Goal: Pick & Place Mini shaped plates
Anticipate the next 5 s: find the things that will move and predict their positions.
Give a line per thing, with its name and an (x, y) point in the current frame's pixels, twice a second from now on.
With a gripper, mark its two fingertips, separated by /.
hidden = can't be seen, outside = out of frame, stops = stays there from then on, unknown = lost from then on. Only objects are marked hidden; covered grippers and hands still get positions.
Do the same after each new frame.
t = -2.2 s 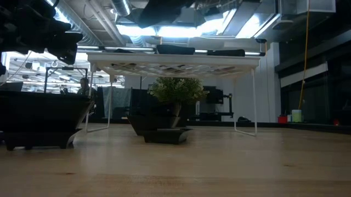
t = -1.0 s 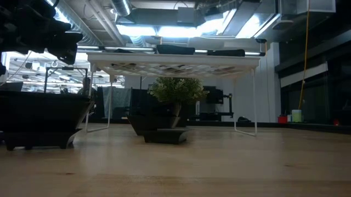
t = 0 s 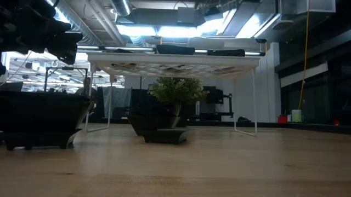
black square mini plate: hidden hidden hidden hidden hidden hidden hidden hidden (215, 70) (185, 58) (147, 44)
robot's right gripper: outside outside outside outside outside outside (334, 109)/(334, 109) (276, 79)/(276, 79) (219, 64)/(218, 64) (182, 55)/(182, 55) (148, 40)/(147, 40)

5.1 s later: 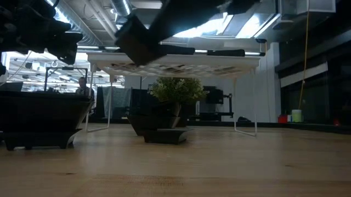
black square mini plate: (139, 41) (113, 21) (123, 34) (127, 44) (130, 52) stops
robot's right gripper: (140, 36)/(140, 36) (115, 17)/(115, 17) (124, 31)/(124, 31) (129, 40)/(129, 39) (134, 43)/(135, 38) (130, 43)/(130, 39) (130, 41)/(130, 41) (127, 35)/(127, 35) (127, 33)/(127, 30) (133, 43)/(133, 37) (133, 46)/(133, 41)

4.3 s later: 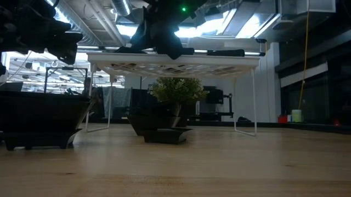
black square mini plate: (130, 52) (130, 53) (130, 53) (127, 52) (126, 50) (128, 48) (126, 46) (125, 46) (124, 47) (126, 49) (127, 51)
robot's right gripper: (133, 42)/(133, 36) (133, 46)/(133, 41) (133, 45)/(133, 42) (133, 43)/(133, 43) (129, 40)/(129, 39) (127, 34)/(127, 33) (125, 31)/(125, 31) (124, 32)/(124, 31) (124, 35)/(125, 30) (127, 40)/(128, 34) (132, 43)/(133, 38)

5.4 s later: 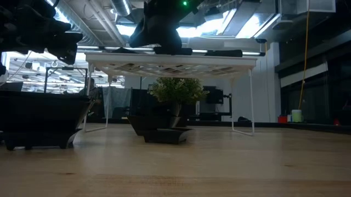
black oval mini plate: (159, 112) (159, 112) (159, 112) (159, 112) (159, 112) (156, 113) (156, 114) (154, 114) (150, 105) (142, 86) (140, 63)
robot's right gripper: (131, 38)/(132, 32) (121, 10)/(122, 4) (138, 14)/(139, 11) (163, 65)/(163, 60) (170, 92)/(171, 85) (165, 98)/(166, 90) (164, 97)/(165, 89) (168, 99)/(168, 94) (162, 100)/(162, 100) (152, 80)/(152, 79) (155, 46)/(155, 46)

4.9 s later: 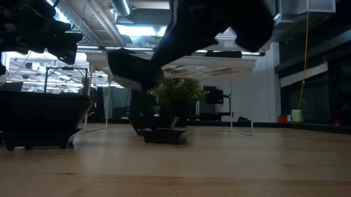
black oval mini plate: (135, 70) (166, 36) (200, 4) (213, 24) (221, 39) (222, 46) (221, 47) (221, 47) (220, 45) (219, 43) (218, 35)
robot's right gripper: (150, 54)/(150, 54) outside outside (220, 3)/(220, 3) (220, 26)/(220, 26) (216, 31)/(217, 31) (216, 32)/(220, 31) (223, 33)/(223, 32) (223, 33)/(223, 32) (222, 29)/(222, 29) (224, 19)/(224, 19)

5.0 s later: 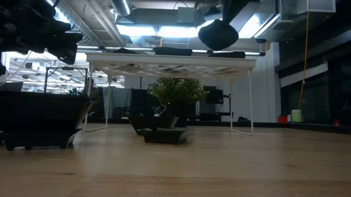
black oval mini plate: (218, 35) (223, 30) (234, 36) (230, 42) (228, 48) (227, 55) (227, 55) (227, 55) (227, 55) hidden hidden
robot's right gripper: (224, 19)/(224, 19) (234, 13)/(234, 13) (248, 22)/(248, 22) (246, 31)/(246, 30) (246, 37)/(242, 34) (243, 35)/(234, 27) (236, 57)/(228, 51) (215, 83)/(206, 74) (209, 91)/(202, 82) (187, 100)/(180, 87) (188, 114)/(179, 100)

